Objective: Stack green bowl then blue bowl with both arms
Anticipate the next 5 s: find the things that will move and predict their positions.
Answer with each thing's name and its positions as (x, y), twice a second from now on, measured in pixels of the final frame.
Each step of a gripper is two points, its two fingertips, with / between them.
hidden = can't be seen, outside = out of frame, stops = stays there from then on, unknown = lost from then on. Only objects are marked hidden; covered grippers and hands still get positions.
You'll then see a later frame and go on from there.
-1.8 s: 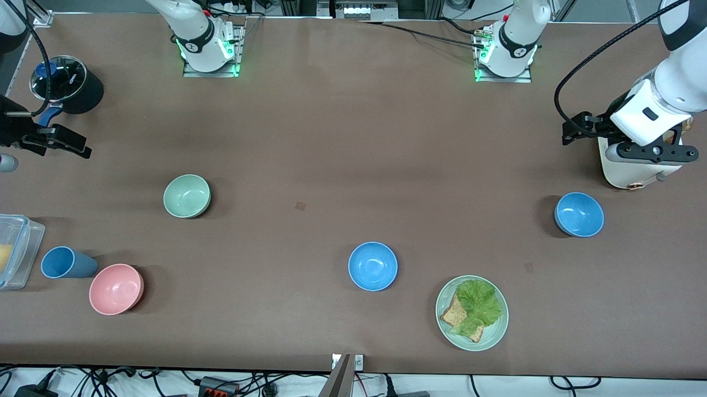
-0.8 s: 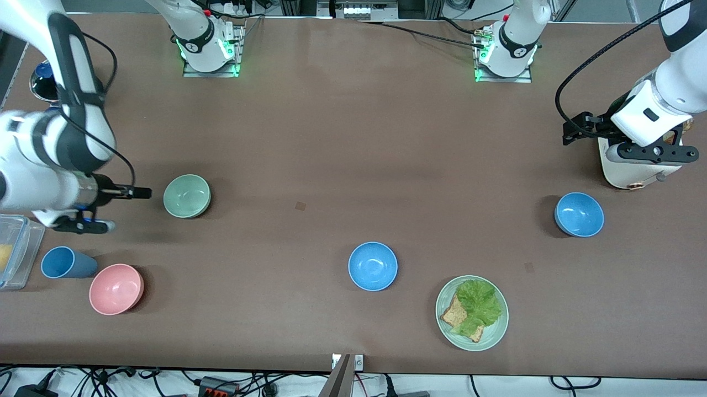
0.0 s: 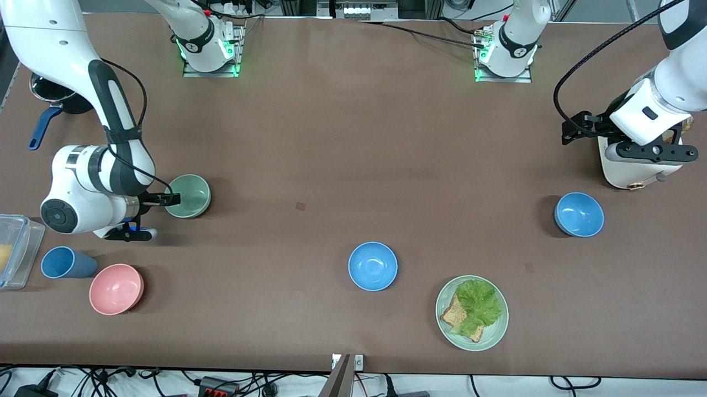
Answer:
green bowl: (187, 196) (187, 196) (191, 196) (235, 188) (291, 179) (340, 173) (354, 173) stops
robot's left gripper: (564, 141)/(606, 144) (563, 140)/(605, 143) (564, 141)/(606, 143) (564, 141)/(606, 143) (565, 141)/(607, 144) (565, 143)/(607, 145) (581, 163)/(619, 162) (585, 203)/(619, 202) (590, 206)/(621, 210) (587, 210)/(617, 215) (585, 213)/(608, 216)
robot's right gripper: (148, 195)/(177, 196) (158, 195)/(178, 196) (170, 195)/(172, 195) (193, 195)/(194, 194) (273, 180)/(275, 180) (324, 178)/(325, 178) (332, 172)/(333, 172) (321, 179)/(343, 178) (240, 191)/(276, 195) (141, 202)/(177, 210) (89, 204)/(126, 211)

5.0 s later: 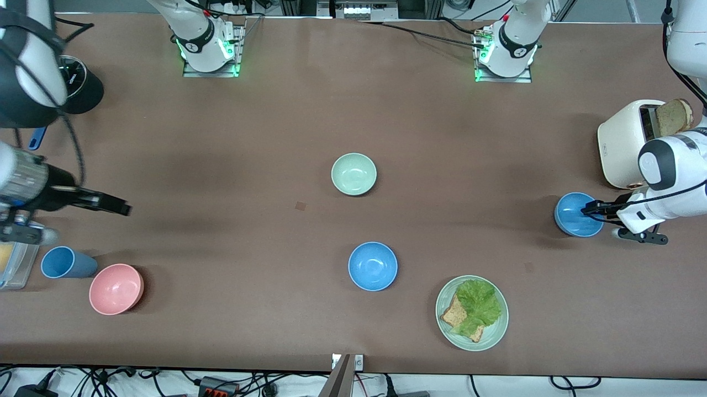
blue bowl: (579, 215) (578, 215) (548, 203) (518, 191) (475, 182) (394, 180) (363, 178) (354, 170) stops
robot's left gripper: (585, 212)/(608, 216) (590, 212)/(598, 213) (589, 210)/(590, 210) (573, 198)/(575, 198) (492, 175)/(494, 175) (410, 169)/(412, 168) (379, 166)/(380, 166) (368, 157)/(369, 156) stops
robot's right gripper: (90, 204)/(126, 211) (33, 192)/(76, 195) (30, 179)/(74, 182) (45, 160)/(87, 163) (53, 149)/(95, 151) stops

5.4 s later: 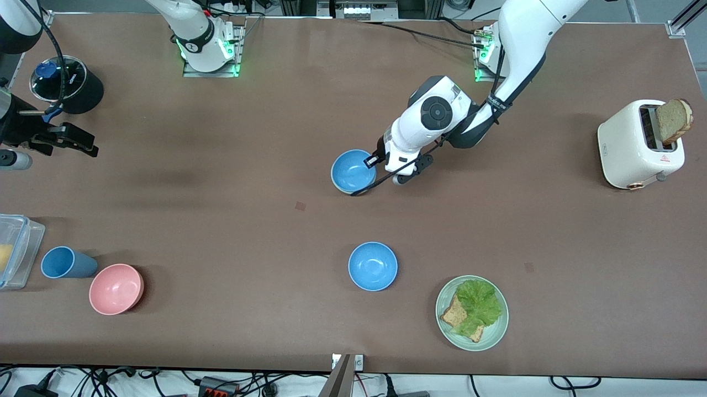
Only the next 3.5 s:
robot's left gripper: (369, 163)/(374, 160) (376, 173)/(382, 168) (411, 186)/(422, 179) (472, 200)/(498, 194) (518, 203)/(555, 200) (588, 162)/(631, 161) (573, 154)/(616, 155) (572, 154)/(615, 157)

